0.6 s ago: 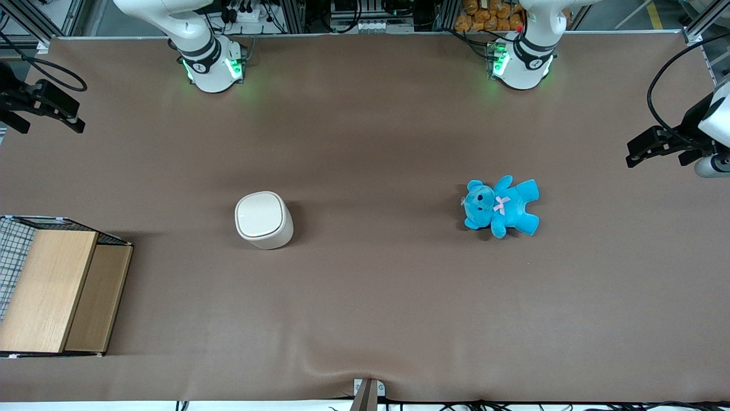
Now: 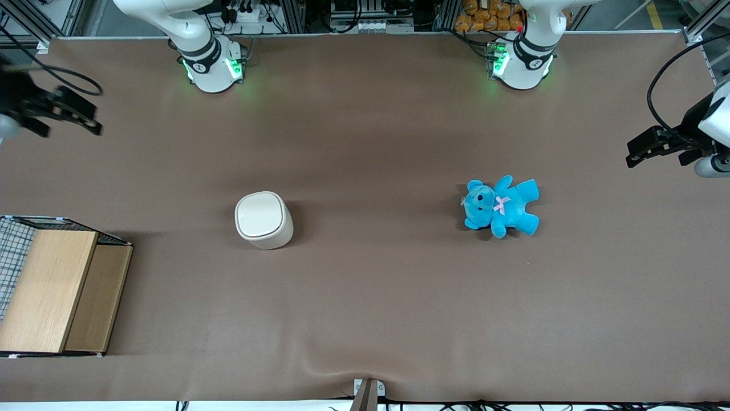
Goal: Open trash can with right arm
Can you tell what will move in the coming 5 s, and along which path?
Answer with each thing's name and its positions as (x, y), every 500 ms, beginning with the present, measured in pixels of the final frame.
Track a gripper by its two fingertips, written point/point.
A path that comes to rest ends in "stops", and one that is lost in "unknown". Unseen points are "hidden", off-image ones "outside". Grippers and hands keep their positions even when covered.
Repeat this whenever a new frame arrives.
gripper: (55, 136)/(103, 133) (178, 199)/(207, 197) (236, 229)/(236, 229) (240, 225)/(240, 225) (238, 219)/(239, 219) (240, 218)/(241, 218) (241, 219)/(241, 219) (228, 207)/(239, 208) (178, 187)/(220, 190) (101, 161)/(148, 164) (31, 131)/(80, 134)

